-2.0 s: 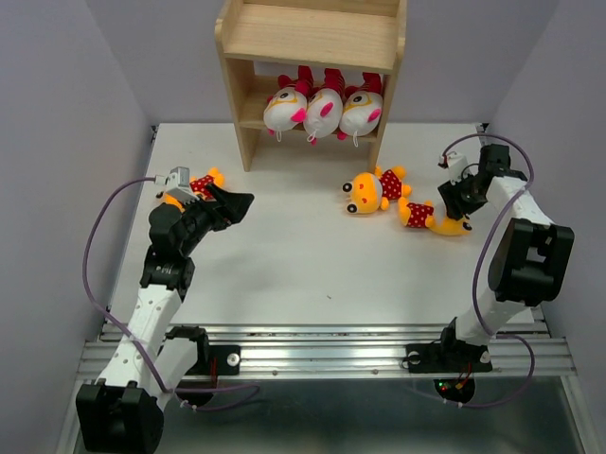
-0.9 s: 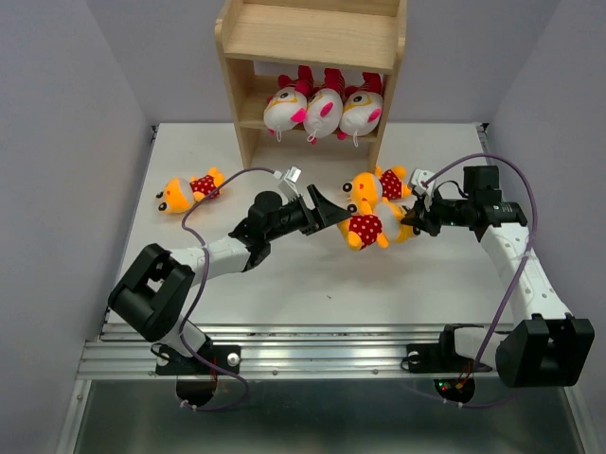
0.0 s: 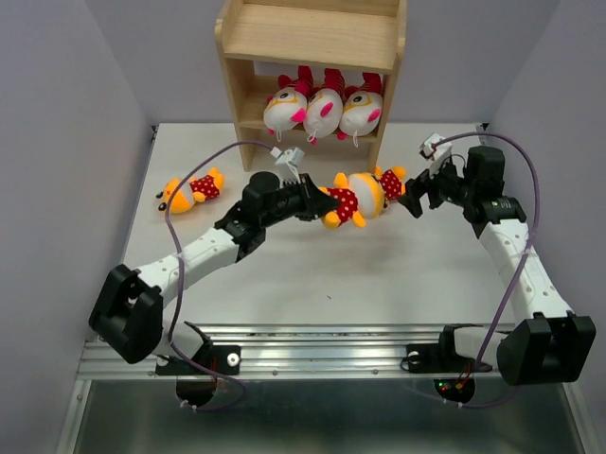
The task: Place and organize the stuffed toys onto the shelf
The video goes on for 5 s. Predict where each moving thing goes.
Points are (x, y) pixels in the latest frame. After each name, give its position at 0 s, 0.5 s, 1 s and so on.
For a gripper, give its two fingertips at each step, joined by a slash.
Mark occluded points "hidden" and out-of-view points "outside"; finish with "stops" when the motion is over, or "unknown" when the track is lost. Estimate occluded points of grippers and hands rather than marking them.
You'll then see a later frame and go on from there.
orange plush frog in polka dots: (355, 199) (316, 106) (274, 40) (258, 20) (253, 14) stops
robot's left gripper: (337, 202)/(338, 202) (297, 116)/(298, 117) (253, 47)/(256, 47) (238, 25)/(241, 25) (228, 23)/(246, 19) (218, 21)/(250, 14) (172, 31)/(212, 23) (211, 166)/(240, 162) (233, 222)/(252, 214) (239, 233)/(255, 223) (253, 237)/(268, 229)
robot's right gripper: (398, 198)/(421, 176) (404, 189)/(432, 172) (405, 197)/(433, 180) (404, 204)/(431, 187) (402, 205)/(429, 189) (401, 206)/(427, 189) (389, 206)/(411, 193) (386, 184)/(409, 187) (373, 195)/(388, 180) (366, 197)/(384, 189) (372, 198)/(372, 198)

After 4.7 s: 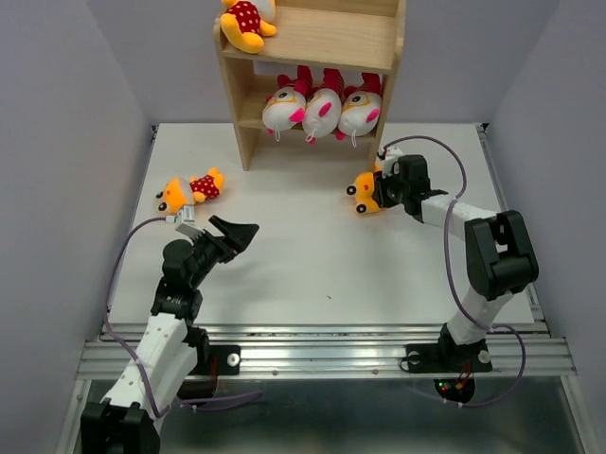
orange plush frog in polka dots: (374, 192) (358, 192) (350, 207) (346, 227) (347, 246) (354, 260) (350, 253) (336, 233) (332, 217) (328, 188) (319, 125)
robot's left gripper: (240, 234)/(256, 225) (277, 245)/(294, 240) (319, 224)/(340, 225) (334, 223)/(334, 223) (336, 245)/(336, 245) (342, 257)/(342, 257) (320, 232)/(339, 255) (310, 234)/(332, 245) (331, 243)/(332, 243) (313, 230)/(315, 231) (296, 156)/(298, 158)
robot's right gripper: (375, 196)/(381, 194) (364, 195)/(364, 195) (343, 227)/(343, 227) (342, 226)/(345, 227) (365, 257)/(362, 222) (357, 263)/(346, 235) (351, 245)/(351, 244) (345, 218)/(345, 218) (342, 207)/(342, 207) (347, 221)/(365, 197) (353, 237)/(367, 207)

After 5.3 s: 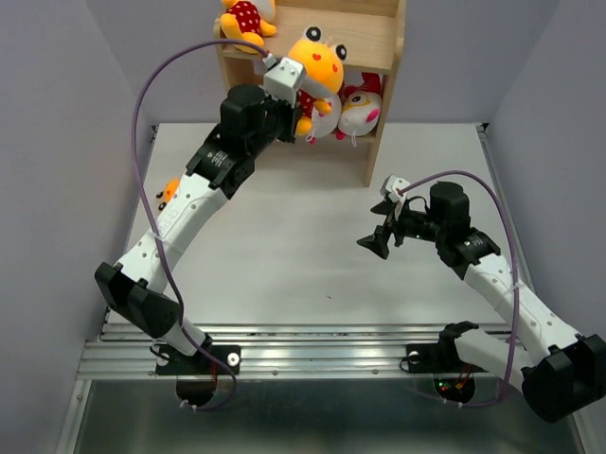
orange plush frog in polka dots: (314, 75) (304, 22) (304, 17) (302, 15) (299, 18) (294, 20) stops
orange plush frog in polka dots: (190, 191) (190, 191) (190, 191) (190, 191) (190, 191) (190, 191) (190, 191) (190, 191) (190, 191) (193, 181) (241, 192)
robot's left gripper: (297, 110)/(300, 111) (287, 45)/(290, 46) (281, 37)/(294, 41) (273, 35)/(299, 42) (266, 25)/(300, 32) (261, 22)/(300, 28) (212, 40)/(256, 41) (165, 188)/(190, 169) (176, 225)/(188, 201) (184, 194)/(184, 193) (221, 200)/(221, 200)
robot's right gripper: (356, 240)/(369, 211) (358, 247)/(372, 219) (360, 245)/(375, 218) (361, 244)/(376, 218) (361, 245)/(376, 220) (362, 247)/(376, 221) (362, 245)/(376, 218) (359, 241)/(372, 218) (360, 247)/(372, 223) (360, 247)/(372, 223) (363, 259)/(367, 230)

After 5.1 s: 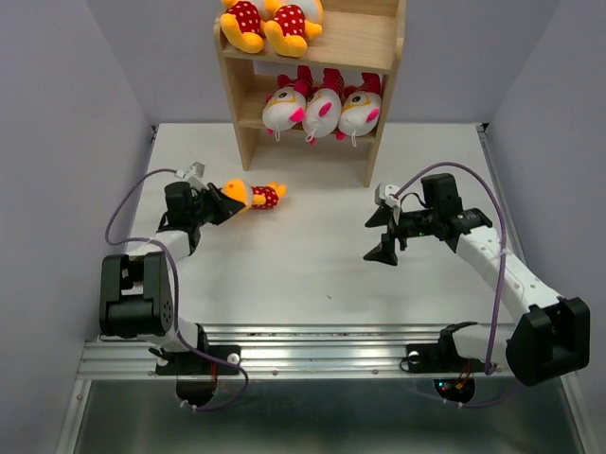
orange plush frog in polka dots: (250, 195) (324, 244) (338, 250) (336, 242) (337, 235) (348, 239) (347, 238) (340, 256) (336, 264) (329, 270) (331, 261)
robot's left gripper: (241, 204)/(241, 204) (318, 243)/(318, 243) (333, 242)/(333, 242) (343, 236)/(343, 236) (342, 228)/(342, 228) (341, 236)/(341, 236) (341, 241)/(341, 241) (337, 245)/(337, 245) (337, 245)/(337, 245) (339, 236)/(339, 236) (320, 209)/(335, 225)
robot's right gripper: (362, 257)/(365, 227) (355, 240)/(354, 213) (351, 264)/(351, 240) (343, 242)/(344, 239) (344, 237)/(344, 237) (352, 244)/(353, 209) (353, 249)/(345, 214) (354, 240)/(342, 205) (359, 263)/(342, 231) (341, 253)/(341, 253) (352, 246)/(352, 246)

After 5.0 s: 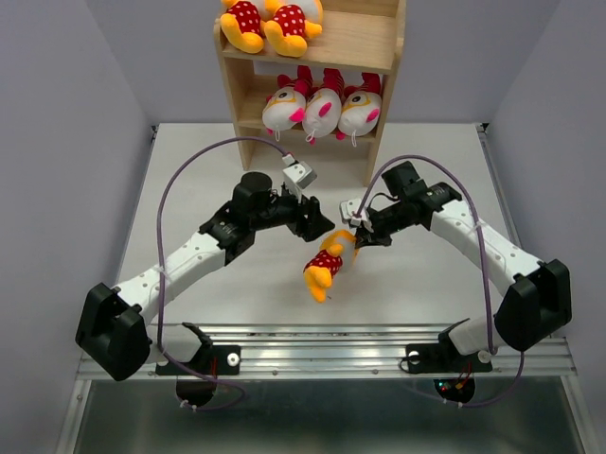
orange plush frog in polka dots: (331, 261) (343, 250) (346, 243) (346, 235) (336, 209) (335, 133) (350, 31) (348, 26) stops
robot's left gripper: (320, 209)/(335, 225) (313, 225)/(325, 244) (326, 248)/(331, 253) (333, 250)/(333, 251) (325, 234)/(325, 234) (319, 148)/(319, 148) (336, 58)/(336, 58) (331, 47)/(339, 49) (317, 33)/(347, 34) (304, 20)/(335, 19) (216, 89)/(247, 89)
robot's right gripper: (352, 246)/(352, 246) (364, 235)/(364, 235) (361, 227)/(361, 227) (348, 220)/(348, 220) (371, 175)/(381, 158) (388, 188)/(402, 169) (385, 215)/(398, 197) (385, 221)/(397, 203) (384, 219)/(395, 202) (383, 221)/(393, 202) (386, 142)/(392, 128)

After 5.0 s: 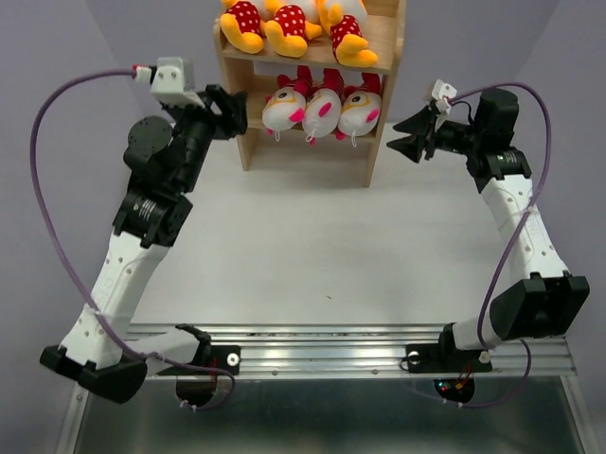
robot's left gripper: (216, 89)/(247, 90) (213, 203)/(236, 198) (215, 200)/(237, 194) (217, 202)/(239, 195) (218, 202)/(240, 195) (218, 202)/(240, 196) (217, 204)/(239, 197) (218, 205)/(239, 199) (218, 208)/(239, 201) (219, 209)/(241, 202) (219, 209)/(245, 201)
robot's right gripper: (386, 142)/(392, 127) (350, 65)/(356, 59) (332, 59)/(337, 52) (321, 49)/(327, 42) (305, 77)/(311, 67) (338, 57)/(345, 47) (360, 48)/(372, 39) (359, 61)/(372, 49) (352, 57)/(356, 53) (341, 63)/(352, 51) (348, 72)/(381, 41)

